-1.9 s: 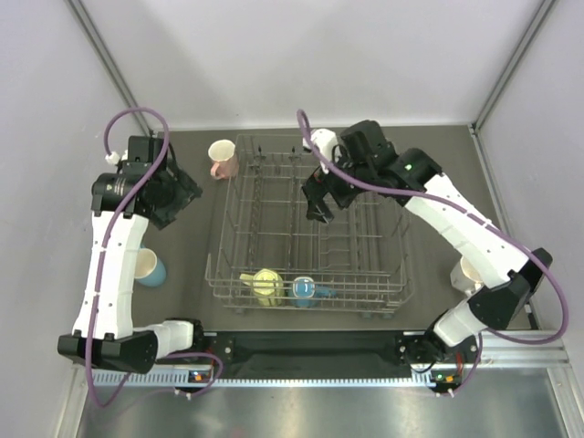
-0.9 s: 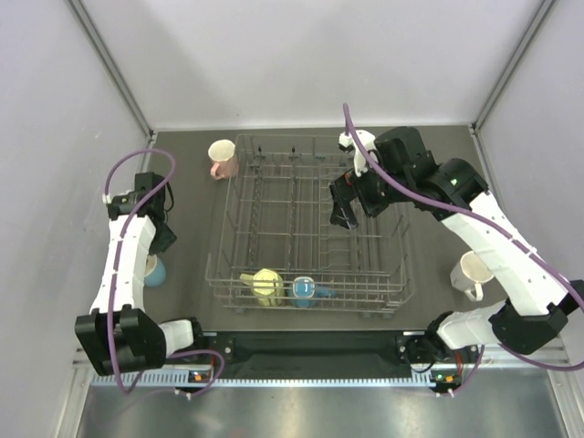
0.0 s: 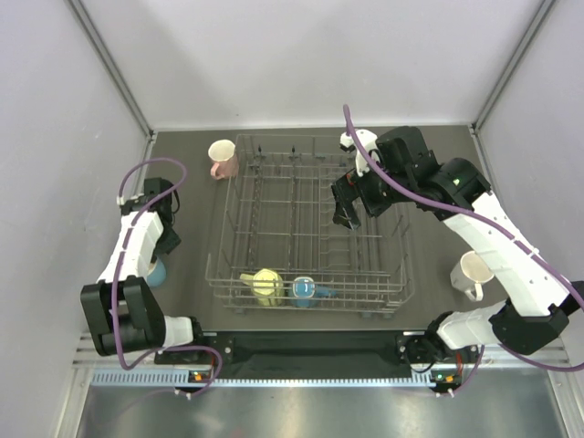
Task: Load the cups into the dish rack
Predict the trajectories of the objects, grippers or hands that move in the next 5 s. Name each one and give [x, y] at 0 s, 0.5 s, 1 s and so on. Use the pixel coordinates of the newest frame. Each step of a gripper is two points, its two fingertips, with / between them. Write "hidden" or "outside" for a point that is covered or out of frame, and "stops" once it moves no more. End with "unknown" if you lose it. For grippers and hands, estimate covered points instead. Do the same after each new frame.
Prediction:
light blue mug: [149, 268] [149, 268] [149, 268] [150, 250] [161, 176] [202, 139] [247, 127] [287, 117] [290, 119] [300, 123] [303, 127]
robot's left gripper: [153, 262]/[166, 254] [152, 262]/[163, 254] [152, 261]/[157, 258] [158, 247]/[159, 246] [150, 162]/[151, 161] [205, 101]/[205, 100] [256, 107]/[255, 106] [271, 113]/[270, 112] [276, 115]/[275, 114] [287, 120]/[287, 120] [291, 123]/[290, 123]
robot's right gripper: [336, 219]/[362, 198] [337, 220]/[364, 199] [337, 218]/[364, 197] [337, 206]/[369, 192] [337, 209]/[369, 195] [312, 189]/[336, 175] [304, 148]/[314, 141] [298, 127]/[303, 123] [298, 123]/[301, 121] [295, 123]/[297, 122] [299, 133]/[302, 133]

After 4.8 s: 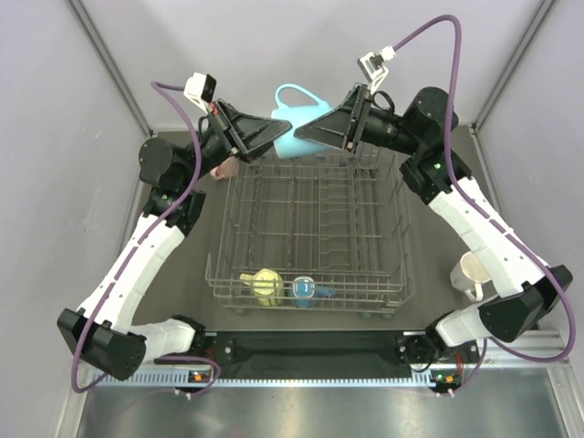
light blue mug: [303, 127] [303, 127] [304, 128] [327, 177] [350, 229] [359, 272] [358, 278] [358, 282] [363, 287] [366, 290] [369, 293]
robot's left gripper: [290, 122]/[289, 122] [290, 123]/[290, 122] [291, 124]/[290, 123] [287, 165]/[289, 154] [275, 193]/[290, 180] [275, 195]/[291, 180] [275, 194]/[292, 180] [274, 197]/[291, 183] [268, 194]/[285, 178] [262, 191]/[278, 175] [261, 191]/[276, 174]
robot's right gripper: [295, 131]/[298, 130] [305, 131]/[306, 130] [305, 131]/[305, 131] [314, 161]/[323, 157] [350, 240]/[363, 221] [360, 281]/[371, 258] [361, 291]/[366, 267] [362, 289]/[363, 265] [367, 296]/[367, 273] [366, 299]/[366, 277] [371, 301]/[374, 279]

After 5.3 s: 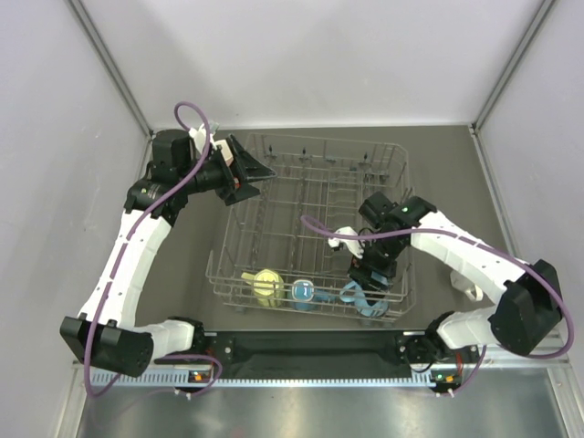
light blue mug: [370, 295] [373, 295] [374, 295] [375, 296] [380, 302] stops
robot's left gripper: [260, 190]/[275, 173] [260, 190]/[274, 173] [258, 189]/[273, 171] [257, 190]/[272, 172] [257, 191]/[272, 173] [246, 182]/[263, 164] [220, 156]/[241, 143] [219, 150]/[236, 139] [224, 153]/[236, 145] [230, 149]/[232, 148] [224, 146]/[225, 146]
robot's right gripper: [370, 301]/[374, 279] [373, 302]/[378, 276] [372, 301]/[376, 273] [368, 297]/[371, 267] [359, 286]/[361, 255] [351, 240]/[370, 213] [360, 196]/[394, 183] [370, 189]/[406, 184] [372, 191]/[408, 187] [376, 198]/[413, 195] [378, 199]/[414, 196]

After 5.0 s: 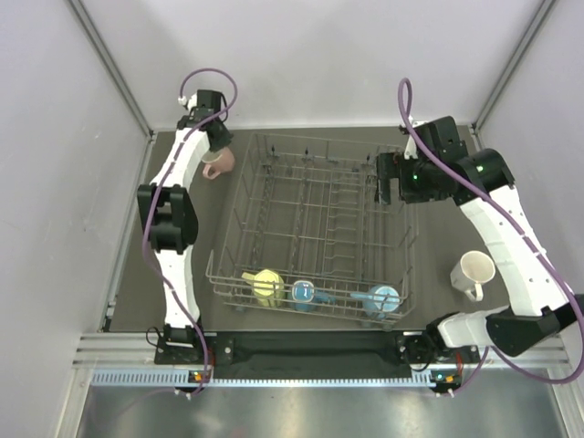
pink mug: [216, 158] [215, 110] [283, 113] [314, 100] [329, 104] [334, 108] [336, 107] [337, 105] [345, 104] [359, 119] [363, 152]
robot's left gripper: [223, 145]/[224, 144] [201, 83]/[201, 82] [268, 97]/[268, 96] [293, 84]/[292, 83] [307, 89]/[306, 88] [313, 93]/[312, 92] [315, 93]/[314, 92] [321, 100]/[313, 89] [323, 120]/[307, 92] [282, 143]/[279, 113] [265, 146]/[264, 118]
robot's right gripper: [378, 199]/[414, 195] [359, 197]/[389, 192] [350, 169]/[372, 161] [345, 159]/[361, 151] [340, 160]/[352, 154] [333, 140]/[341, 138] [334, 134]/[336, 134] [336, 130]/[337, 130] [343, 124]/[345, 124] [366, 139]/[369, 139] [374, 175]/[377, 175]

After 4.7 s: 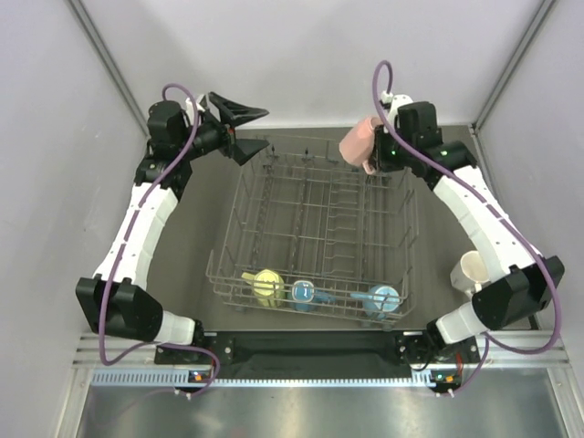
pink mug: [361, 142] [364, 161] [367, 174] [366, 181] [365, 185] stops
robot's left gripper: [268, 141]/[267, 112] [263, 147]/[262, 119] [263, 149]/[262, 121] [263, 147]/[262, 119] [263, 146]/[262, 118] [262, 145]/[261, 117] [267, 146]/[266, 118] [283, 155]/[285, 128] [285, 153]/[288, 127] [289, 154]/[293, 128] [290, 157]/[294, 130]
robot's right gripper: [372, 160]/[375, 159] [374, 179]/[378, 178] [379, 186]/[382, 186] [377, 193]/[380, 192] [372, 197]/[384, 194] [370, 197]/[391, 191] [371, 169]/[398, 164] [423, 159]/[452, 165] [482, 197]/[506, 219] [464, 246]/[482, 268] [460, 255]/[470, 268]

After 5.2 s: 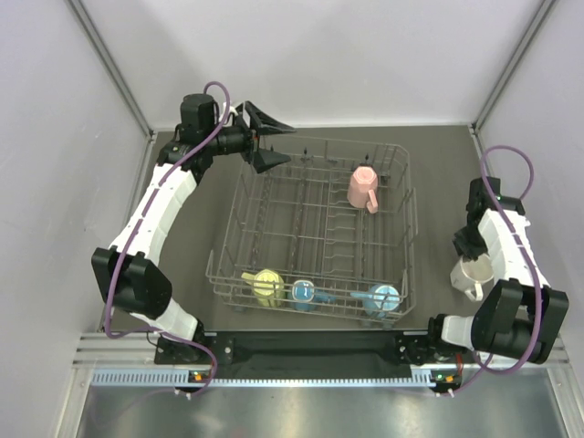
white mug: [472, 274] [470, 273] [469, 232] [474, 150] [399, 109] [372, 107] [358, 109] [351, 112] [351, 116] [329, 124] [308, 133]
robot's left gripper: [290, 157]/[294, 130] [289, 162]/[294, 136] [289, 161]/[294, 135] [290, 154]/[294, 128] [309, 141]/[312, 120] [336, 147]/[340, 140] [350, 135]/[357, 133] [351, 131]/[354, 133] [349, 135]/[351, 136] [324, 148]/[328, 147] [297, 162]/[302, 162]
robot's right gripper: [463, 256]/[466, 261] [464, 258]/[465, 259] [464, 214]/[464, 215] [477, 133]/[478, 133] [415, 96]/[415, 97] [386, 96]/[385, 97] [375, 96]/[375, 96] [373, 95]/[372, 95] [370, 98]/[362, 106] [396, 118]/[386, 145] [390, 152]/[394, 176]

